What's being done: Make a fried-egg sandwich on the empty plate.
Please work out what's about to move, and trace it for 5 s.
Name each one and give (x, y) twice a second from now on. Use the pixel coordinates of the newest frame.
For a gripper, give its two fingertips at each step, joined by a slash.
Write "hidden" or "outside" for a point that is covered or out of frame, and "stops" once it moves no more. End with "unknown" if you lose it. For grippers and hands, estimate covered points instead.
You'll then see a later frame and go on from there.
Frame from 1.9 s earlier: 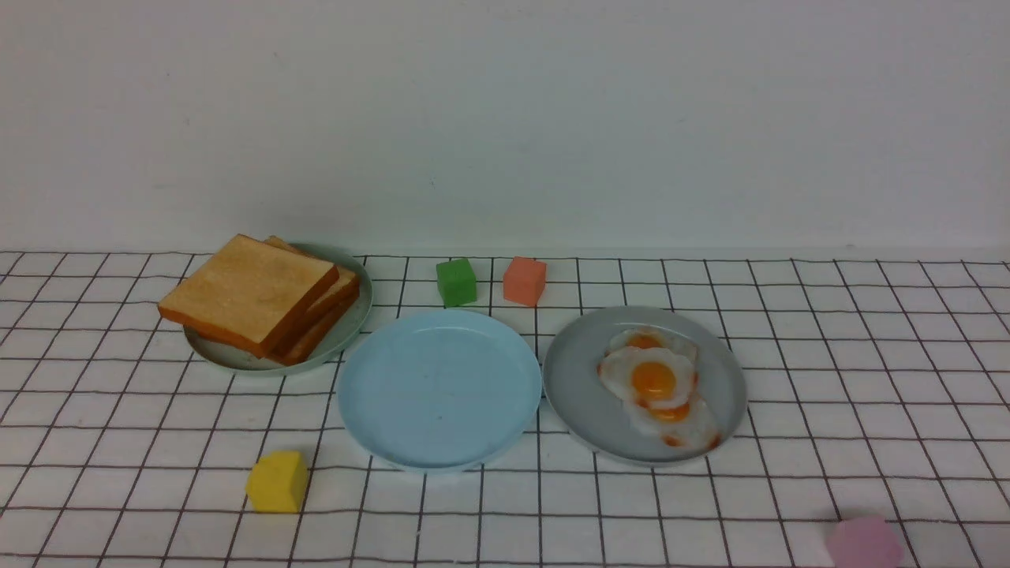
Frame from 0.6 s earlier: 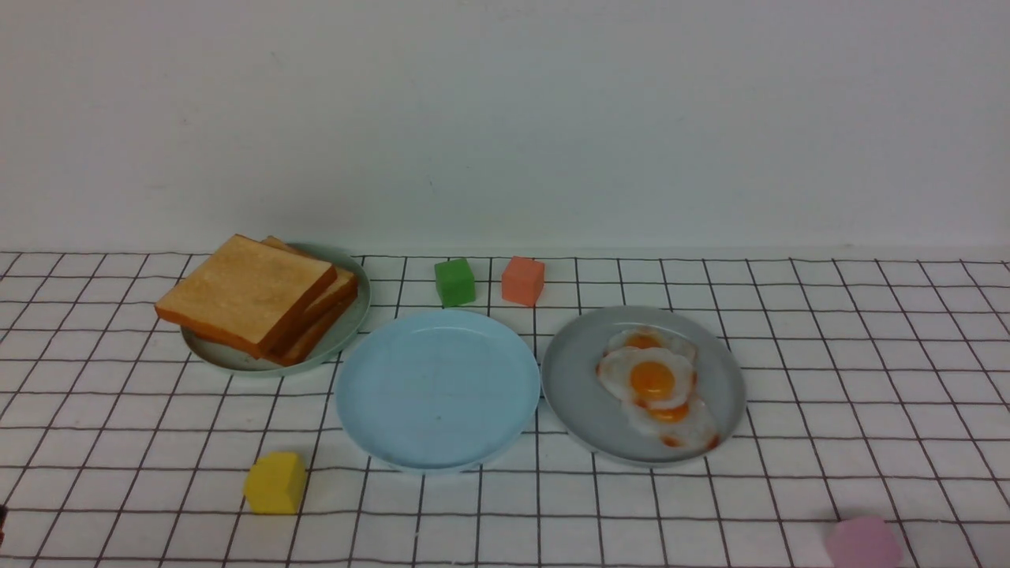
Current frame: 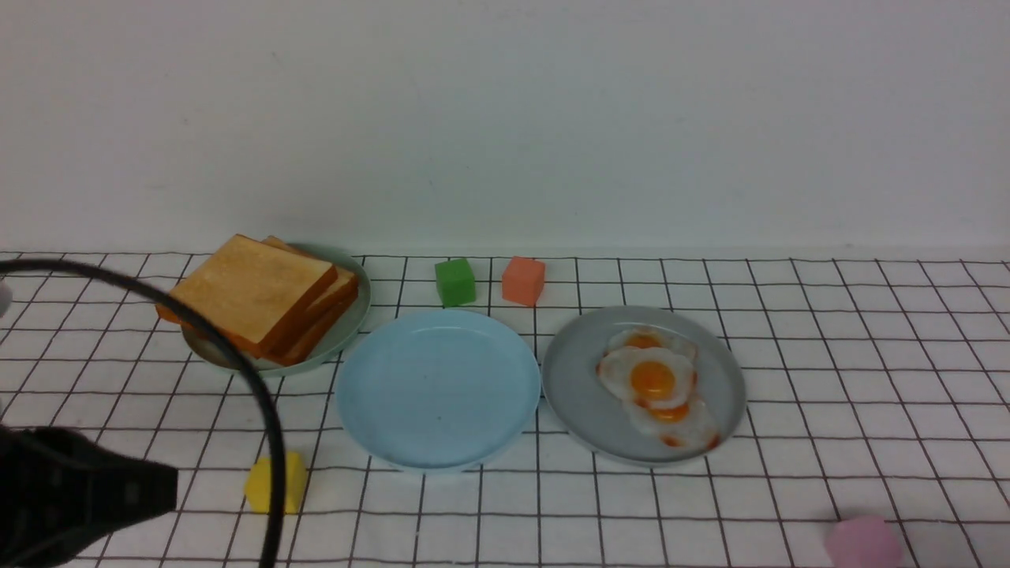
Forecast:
toast slice: (246, 292) (246, 292) (246, 292) (246, 292) (247, 294) (244, 287) (281, 273) (432, 350) (431, 370) (439, 394) (440, 394)
robot's left gripper: (154, 499)/(154, 499) (254, 367)/(254, 367) (273, 274)/(277, 274) (265, 271)/(311, 291) (271, 292)/(310, 311) (279, 274)/(292, 280) (333, 216)/(345, 221) (480, 339)/(489, 347) (471, 351)/(488, 366) (501, 326)/(535, 344) (344, 321)/(344, 321)
robot's right gripper: outside outside outside outside outside outside outside outside outside outside (798, 392)/(813, 390)

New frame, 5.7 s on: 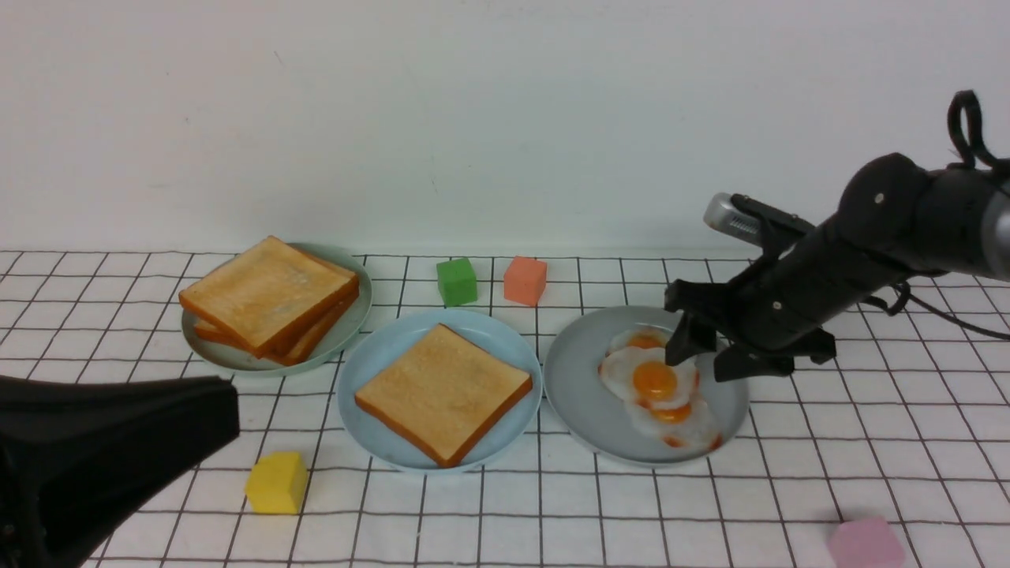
fried egg: (649, 376) (649, 376) (649, 376) (648, 375) (643, 374) (639, 373) (600, 335) (442, 376) (437, 381) (443, 385) (446, 388)
robot's left gripper: (229, 406)/(229, 406) (237, 412)/(237, 412) (239, 421)/(239, 421) (245, 431)/(245, 431) (247, 438)/(247, 438) (247, 439)/(247, 439) (246, 438)/(248, 439) (216, 382)/(217, 383) (207, 377)/(209, 378) (210, 434)/(212, 436) (346, 450)/(346, 450)
robot's right gripper: (668, 356)/(713, 370) (657, 358)/(698, 375) (657, 353)/(698, 370) (659, 354)/(696, 368) (655, 358)/(690, 373) (664, 359)/(675, 364) (637, 303)/(644, 307) (473, 334)/(480, 338) (462, 345)/(469, 350) (517, 310)/(555, 329) (738, 277)/(746, 277)

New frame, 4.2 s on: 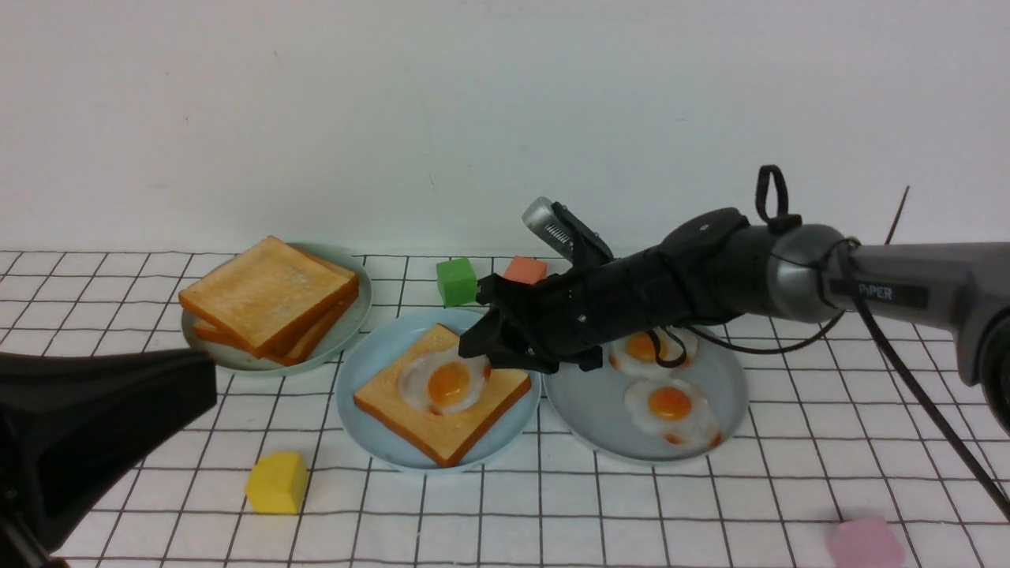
toast slice: (268, 292) (268, 292) (268, 292) (268, 292) (269, 291) (273, 282) (280, 265) (300, 263) (370, 321) (440, 379) (438, 381)
robot's left gripper: (207, 377)/(209, 378) (265, 467)/(268, 468) (301, 363)/(301, 363) (274, 296)/(288, 301) (283, 290)/(320, 311) (295, 304)/(316, 317) (295, 270)/(299, 272) (382, 262)/(387, 265) (473, 359)/(477, 362) (483, 376)/(488, 380) (475, 370)/(498, 387)
robot's right gripper: (461, 347)/(478, 357) (624, 271)/(654, 281) (776, 315)/(782, 313) (808, 344)/(814, 341) (808, 387)/(814, 383) (801, 403)/(809, 398) (801, 407)/(811, 400) (832, 403)/(842, 395) (948, 429)/(958, 416) (966, 431)/(977, 416) (967, 437)/(978, 423)

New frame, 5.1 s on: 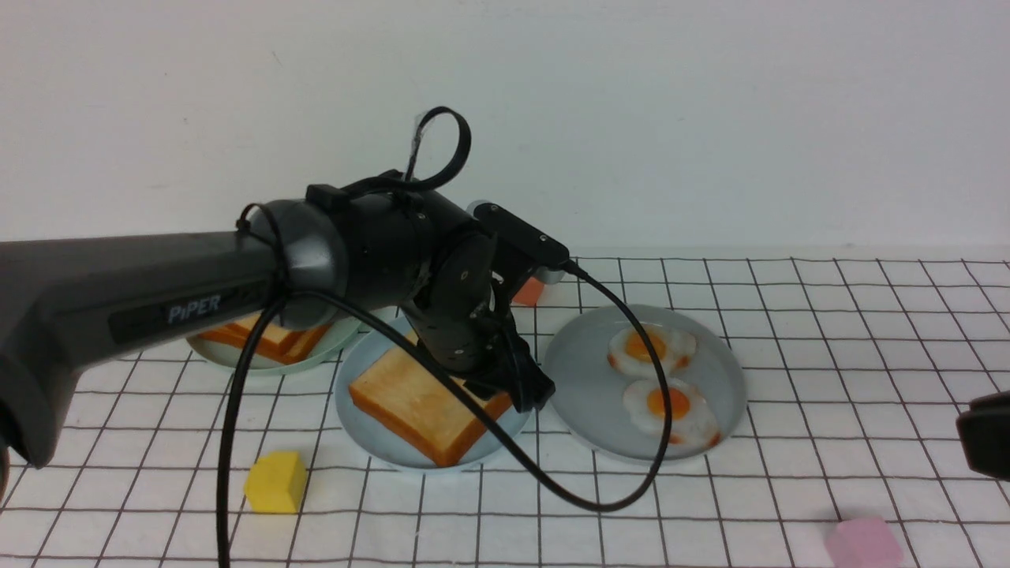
robot's left gripper: (477, 367)/(502, 386) (491, 271)/(500, 275) (189, 325)/(189, 325) (57, 517)/(57, 517) outside outside outside outside (46, 532)/(47, 532) outside outside
robot's right gripper: (967, 440)/(978, 426) (986, 439)/(999, 425) outside outside outside outside outside outside stops

